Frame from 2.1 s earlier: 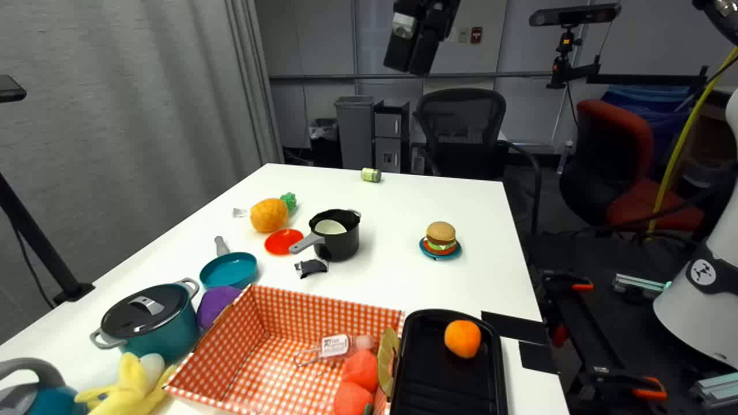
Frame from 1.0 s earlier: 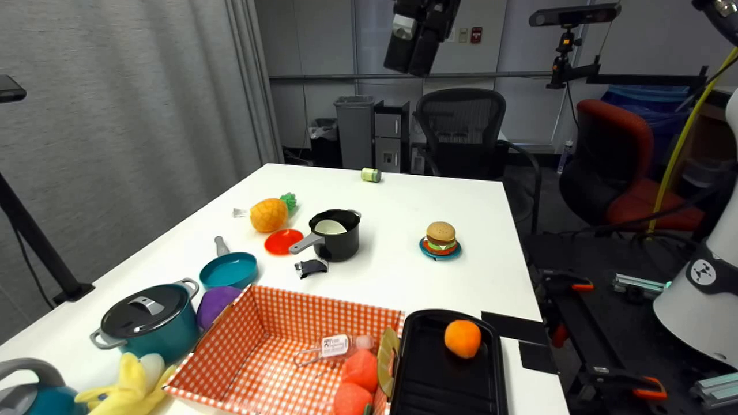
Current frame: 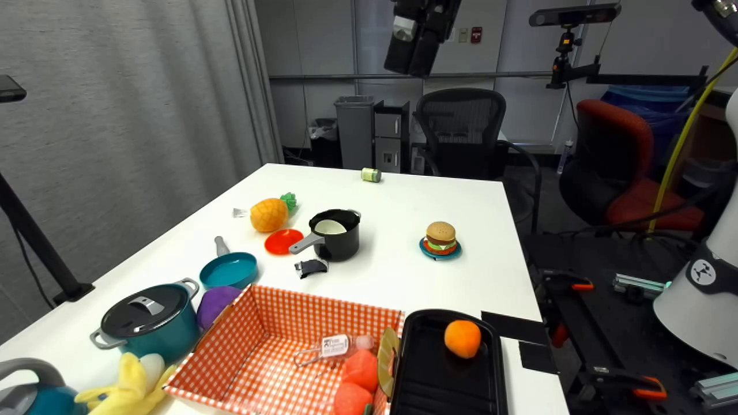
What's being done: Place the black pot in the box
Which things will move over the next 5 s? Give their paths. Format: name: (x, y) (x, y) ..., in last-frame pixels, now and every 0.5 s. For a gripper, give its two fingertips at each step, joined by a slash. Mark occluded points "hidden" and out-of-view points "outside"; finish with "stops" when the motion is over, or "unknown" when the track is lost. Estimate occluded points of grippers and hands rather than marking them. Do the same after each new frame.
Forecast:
gripper: (417, 76)/(396, 72) (419, 112)/(399, 119) (414, 157)/(396, 178) (401, 192)/(387, 219) (384, 209)/(373, 239) (354, 214)/(346, 244) (319, 217)/(312, 248) (315, 224)/(309, 255) (308, 231)/(303, 261) stops

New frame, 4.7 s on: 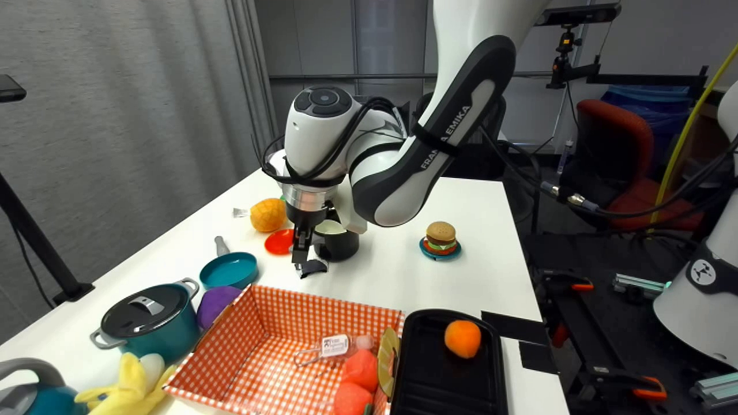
gripper: (302, 231)/(298, 260) (302, 229)/(298, 263) (300, 244)/(297, 270) (293, 256)/(292, 261) (282, 258)/(282, 258) (291, 234)/(291, 234) (331, 216)/(330, 219) (369, 210)/(364, 230) (391, 209)/(383, 238) (382, 221)/(380, 253) (368, 234)/(376, 265)

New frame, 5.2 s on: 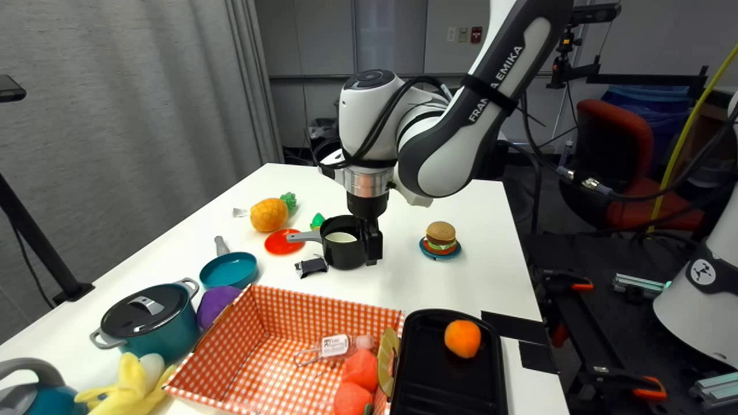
black pot with gray handle: (345, 242) (345, 242) (366, 238) (388, 236) (396, 243) (363, 253) (325, 263) (302, 323) (294, 353) (295, 367) (293, 377)
gripper: (362, 232)/(371, 262) (355, 239)/(361, 262) (369, 248)/(370, 253) (395, 248)/(396, 250) (405, 255)/(406, 256) (378, 278)/(379, 281) (334, 282)/(335, 285) (299, 344)/(300, 348) (324, 382)/(326, 391) (324, 344)/(336, 391) (322, 306)/(337, 368)

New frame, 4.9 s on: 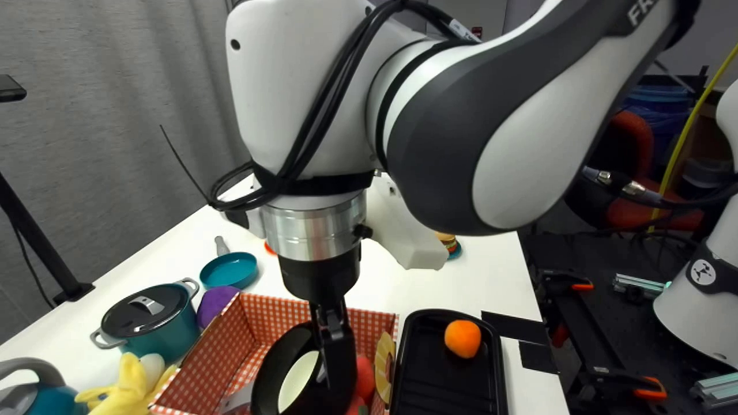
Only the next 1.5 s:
gripper: (322, 313)/(337, 376) (322, 285)/(335, 347) (341, 256)/(348, 315) (342, 255)/(350, 315)

